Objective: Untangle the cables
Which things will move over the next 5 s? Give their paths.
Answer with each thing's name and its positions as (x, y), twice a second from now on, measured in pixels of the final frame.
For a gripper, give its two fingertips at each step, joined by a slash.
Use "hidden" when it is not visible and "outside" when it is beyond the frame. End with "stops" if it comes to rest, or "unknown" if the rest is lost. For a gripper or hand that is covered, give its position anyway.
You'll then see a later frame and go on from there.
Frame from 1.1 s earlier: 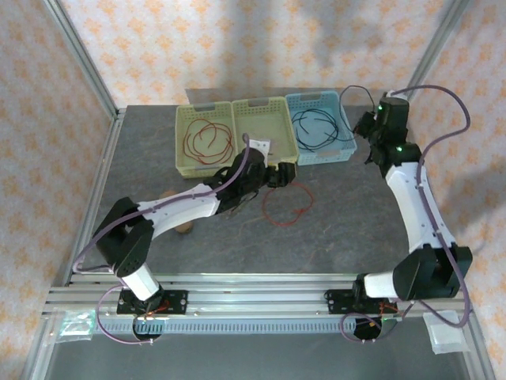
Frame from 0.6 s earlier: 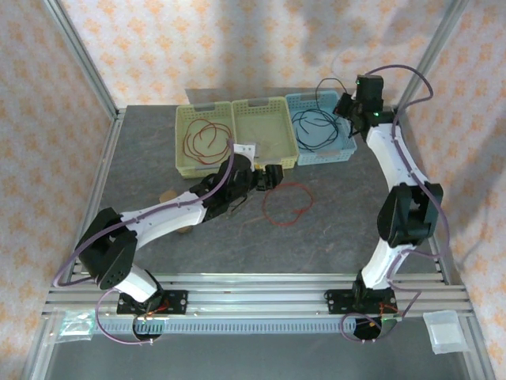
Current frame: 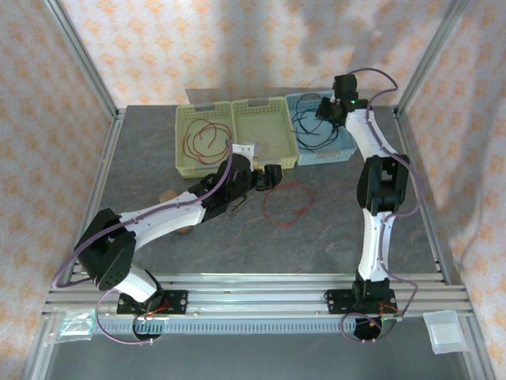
black wire loop: (311, 118) (313, 127) stops
red wire loop: (288, 204) (288, 204) (288, 204) (288, 204) (288, 204) (288, 204) (288, 204) (286, 203) (282, 201) (272, 180) (257, 155)
robot's left gripper: (258, 167)/(279, 167) (259, 169)/(279, 169) (263, 178)/(283, 179) (259, 192)/(276, 194) (257, 194)/(272, 196) (261, 196)/(271, 198) (262, 197)/(269, 199) (263, 197)/(266, 198) (262, 195)/(263, 195) (255, 167)/(255, 167) (239, 145)/(239, 145)
robot's right gripper: (324, 113)/(324, 113) (326, 129)/(329, 130) (333, 117)/(340, 119) (318, 143)/(327, 146) (311, 178)/(320, 182) (311, 178)/(320, 181) (311, 174)/(319, 178) (311, 175)/(319, 178) (313, 171)/(322, 174) (298, 169)/(313, 169) (281, 157)/(300, 151)

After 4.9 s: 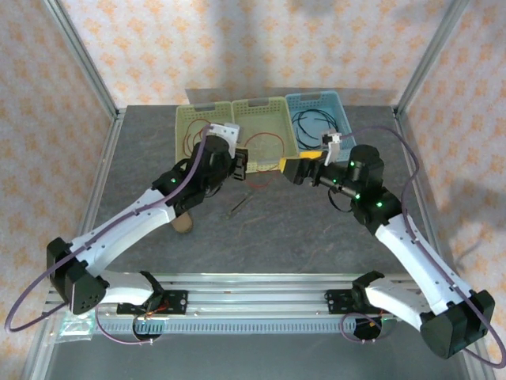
red wire loop: (263, 160) (236, 133) (210, 127) (207, 135) (207, 139) stops
robot's left gripper: (244, 150)/(244, 150) (218, 125)/(218, 125) (194, 120)/(194, 120) (184, 127)/(184, 127) (192, 125)/(192, 125) (187, 127)/(202, 122) (170, 153)/(195, 146) (149, 173)/(176, 166) (145, 181)/(173, 176) (144, 181)/(173, 177) (143, 174)/(172, 169)
robot's right gripper: (282, 160)/(300, 155) (269, 129)/(292, 120) (226, 127)/(251, 115) (218, 128)/(245, 117) (218, 130)/(244, 120) (224, 136)/(251, 126) (262, 146)/(291, 140) (329, 147)/(357, 155) (345, 167)/(371, 176) (343, 171)/(370, 178) (346, 172)/(372, 180)

